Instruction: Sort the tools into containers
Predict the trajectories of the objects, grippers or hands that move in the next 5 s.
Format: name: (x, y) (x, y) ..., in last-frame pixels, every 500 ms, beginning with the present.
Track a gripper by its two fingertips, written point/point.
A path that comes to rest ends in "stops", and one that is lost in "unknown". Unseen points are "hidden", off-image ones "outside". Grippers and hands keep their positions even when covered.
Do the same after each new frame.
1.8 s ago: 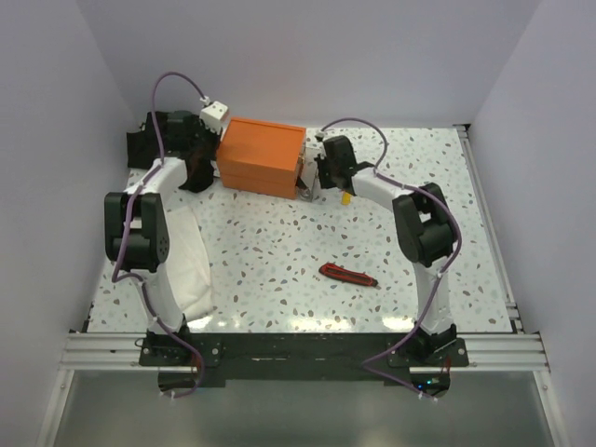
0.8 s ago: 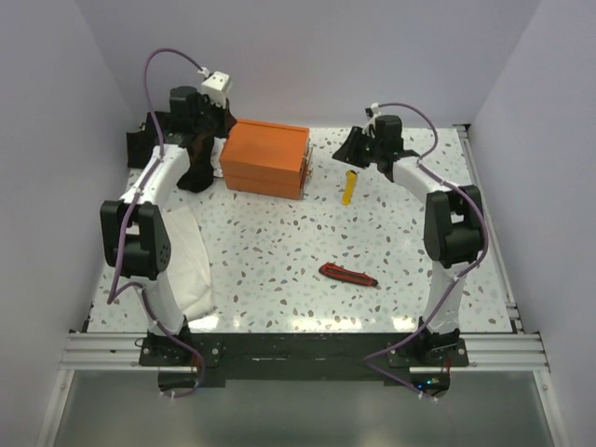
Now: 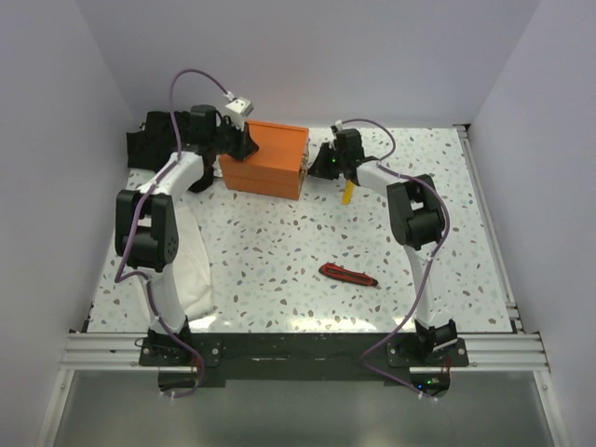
clear plastic drawer: (288, 159) (288, 159) (288, 159) (288, 159) (298, 160) (322, 162) stops
yellow utility knife: (349, 187) (349, 187) (349, 187) (349, 187) (349, 187) (349, 187) (349, 187) (349, 187) (351, 188) (360, 190) (348, 131)
robot's right gripper: (307, 173)/(310, 174) (319, 156)/(336, 160) (308, 151)/(323, 155) (304, 163)/(321, 166) (318, 164)/(335, 169) (337, 171)/(353, 174) (358, 170)/(373, 175) (351, 172)/(367, 174) (351, 182)/(361, 183) (364, 185)/(366, 186) (345, 124)/(349, 125)

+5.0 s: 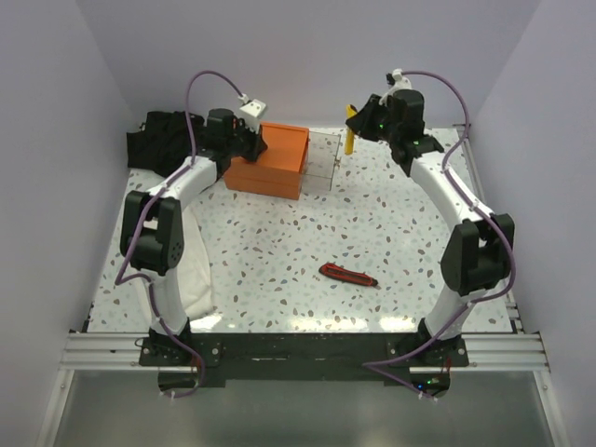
yellow utility knife: (350, 129) (320, 156) (317, 167) (317, 168) (317, 168) (317, 168) (317, 168) (317, 168) (317, 168) (321, 167) (321, 166)
red and black utility knife: (348, 275) (348, 275) (348, 275) (348, 275) (348, 275) (347, 274) (337, 265) (325, 146) (313, 140) (318, 160) (312, 165)
robot's left gripper: (267, 147)/(267, 147) (273, 148)/(273, 148) (273, 148)/(273, 148) (273, 148)/(273, 148) (276, 151)/(276, 151) (268, 150)/(268, 150) (260, 142)/(260, 142) (252, 125)/(252, 125) (244, 137)/(244, 137) (248, 138)/(248, 138) (254, 149)/(254, 149)
robot's right gripper: (349, 123)/(353, 124) (316, 147)/(325, 150) (328, 174)/(339, 162) (342, 263)/(336, 237) (347, 287)/(338, 261) (339, 286)/(335, 260) (327, 266)/(327, 261) (319, 133)/(327, 130) (305, 135)/(313, 134) (316, 128)/(333, 126) (346, 134)/(346, 134)

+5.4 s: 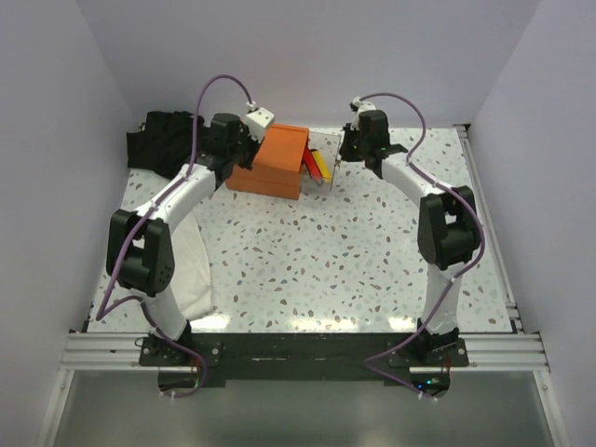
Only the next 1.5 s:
clear plastic drawer: (319, 162) (297, 160) (284, 159) (283, 159)
robot's left gripper: (254, 152)/(254, 152) (262, 157)/(262, 157) (266, 137)/(269, 140) (256, 113)/(282, 132)
robot's right gripper: (340, 151)/(340, 151) (302, 152)/(303, 152) (342, 153)/(366, 152) (364, 191)/(396, 188)

